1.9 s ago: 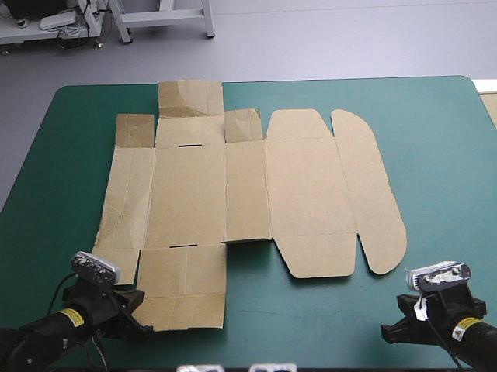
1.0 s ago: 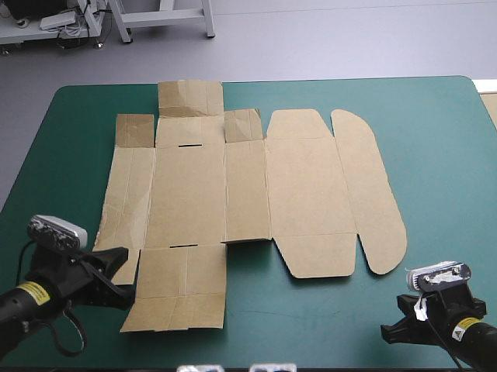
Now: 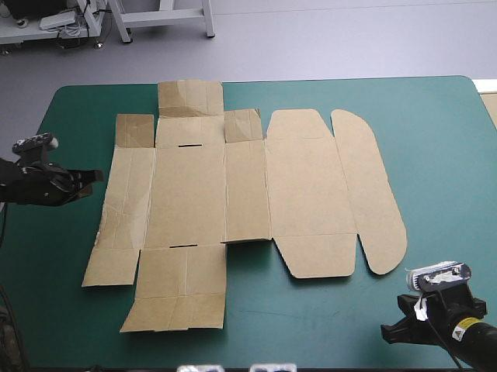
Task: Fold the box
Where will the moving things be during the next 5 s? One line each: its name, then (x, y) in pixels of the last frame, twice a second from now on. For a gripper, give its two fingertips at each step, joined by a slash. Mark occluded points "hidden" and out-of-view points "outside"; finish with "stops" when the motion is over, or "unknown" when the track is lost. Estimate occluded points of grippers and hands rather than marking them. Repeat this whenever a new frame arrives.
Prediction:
brown cardboard box: (239, 198) (239, 198) (239, 198) (240, 197) (244, 201) (249, 208) (263, 215) (275, 238) (291, 246) (299, 247) (304, 250)
left gripper: (89, 186)/(92, 192) (82, 206)/(84, 214) (107, 217)/(92, 228) (135, 206)/(122, 215) (149, 194)/(139, 199) (153, 182)/(146, 182) (182, 172)/(180, 165) (226, 171)/(226, 161) (260, 157)/(260, 150) (264, 158)/(264, 150) (270, 163)/(270, 156)
right gripper: (398, 301)/(402, 296) (398, 301)/(402, 296) (398, 301)/(402, 296) (398, 301)/(402, 296) (398, 301)/(402, 296) (398, 301)/(402, 296) (398, 301)/(402, 296) (398, 301)/(402, 296) (401, 285)/(404, 280) (438, 223)/(443, 218) (430, 166)/(434, 161)

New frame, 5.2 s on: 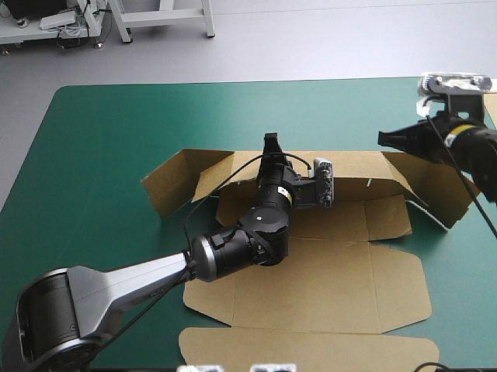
brown cardboard box: (305, 253) (305, 253) (305, 253) (305, 253) (305, 253) (306, 253) (303, 253) (298, 253) (295, 254) stops
right gripper: (407, 142)/(409, 136) (421, 133)/(422, 128) (416, 148)/(418, 142) (420, 156)/(422, 151) (431, 152)/(432, 147) (434, 156)/(436, 152) (427, 165)/(429, 160) (414, 170)/(416, 166) (401, 171)/(403, 167) (396, 188)/(397, 183) (385, 202)/(387, 197)

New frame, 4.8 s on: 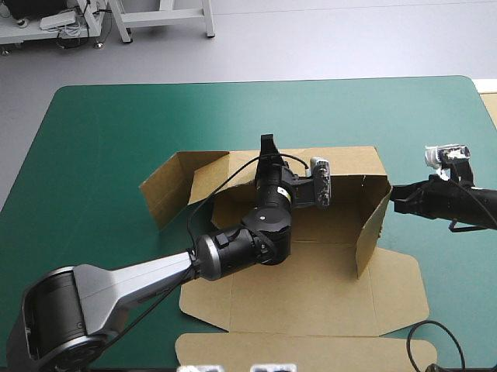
brown cardboard box: (293, 254) (292, 253) (292, 252) (292, 251) (292, 250) (288, 250) (279, 252) (270, 253) (272, 257) stops
left gripper: (272, 167)/(272, 159) (274, 165)/(274, 157) (275, 166)/(275, 157) (275, 167)/(275, 157) (290, 184)/(292, 165) (268, 193)/(271, 171) (170, 167)/(168, 161) (72, 140)/(66, 151) (60, 145)/(53, 155) stops
right gripper: (386, 195)/(388, 190) (383, 211)/(385, 207) (378, 202)/(384, 198) (372, 193)/(382, 189) (372, 188)/(384, 185) (369, 187)/(381, 184) (355, 185)/(366, 183) (341, 182)/(352, 181) (337, 154)/(349, 152) (352, 145)/(366, 147) (338, 184)/(355, 184)

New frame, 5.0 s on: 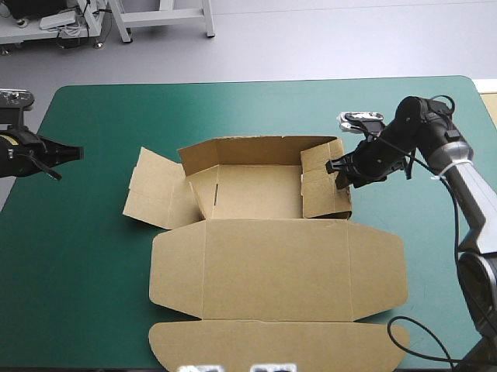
brown cardboard box: (273, 257) (273, 235) (267, 206) (235, 163) (236, 173) (244, 172) (253, 171) (261, 170) (261, 171) (258, 171) (251, 182)
left gripper: (60, 147)/(54, 158) (53, 146)/(47, 157) (53, 141)/(49, 151) (90, 122)/(88, 125) (111, 107)/(111, 112) (129, 102)/(129, 107) (147, 96)/(147, 101) (167, 95)/(167, 100) (180, 98)/(180, 105) (182, 102)/(178, 110) (179, 121)/(170, 127)
right gripper: (337, 185)/(355, 185) (340, 165)/(354, 166) (347, 140)/(358, 142) (364, 101)/(376, 106) (356, 105)/(368, 110) (348, 106)/(360, 110) (340, 107)/(352, 111) (336, 107)/(348, 110) (333, 108)/(345, 111) (328, 109)/(340, 112) (314, 115)/(326, 117)

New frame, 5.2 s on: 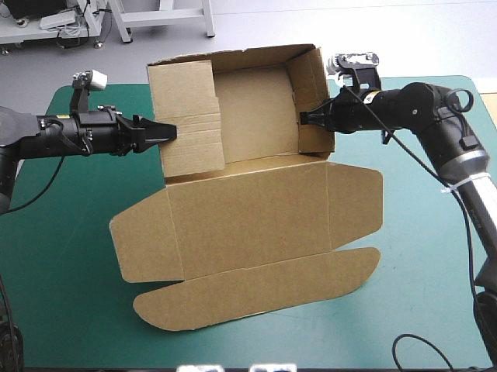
brown cardboard box: (247, 189) (229, 198) (270, 246) (275, 256) (274, 256) (277, 252) (279, 250) (279, 250) (278, 249) (344, 232) (409, 240)
left gripper: (176, 132)/(166, 137) (154, 139)/(143, 145) (202, 174)/(193, 175) (215, 185)/(206, 186) (215, 185)/(206, 186) (211, 160)/(198, 160) (197, 111)/(180, 114) (117, 81)/(95, 85) (90, 185)/(66, 190) (80, 268)/(56, 273) (73, 280)/(48, 286)
right gripper: (306, 119)/(318, 121) (289, 128)/(301, 130) (326, 175)/(336, 174) (328, 191)/(338, 188) (324, 194)/(337, 191) (321, 161)/(339, 158) (328, 134)/(349, 132) (322, 142)/(343, 141) (322, 163)/(335, 161) (399, 153)/(409, 151) (479, 174)/(481, 173)

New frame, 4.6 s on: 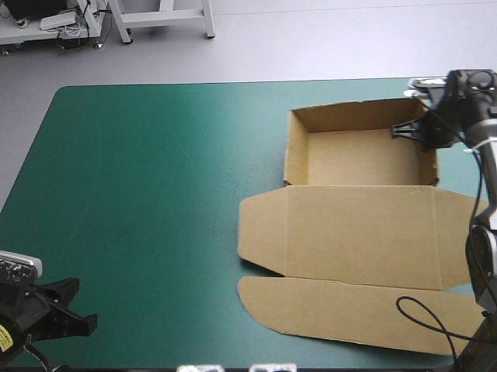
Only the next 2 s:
brown cardboard box: (365, 227) (422, 244) (426, 243) stops
left gripper: (78, 281)/(53, 287) (72, 279)/(47, 286) (68, 282)/(45, 290) (85, 298)/(63, 304) (103, 310)/(82, 316)
right gripper: (423, 148)/(433, 146) (495, 182)/(495, 181) (495, 143)/(495, 143) (457, 180)/(470, 179) (417, 268)/(440, 265)

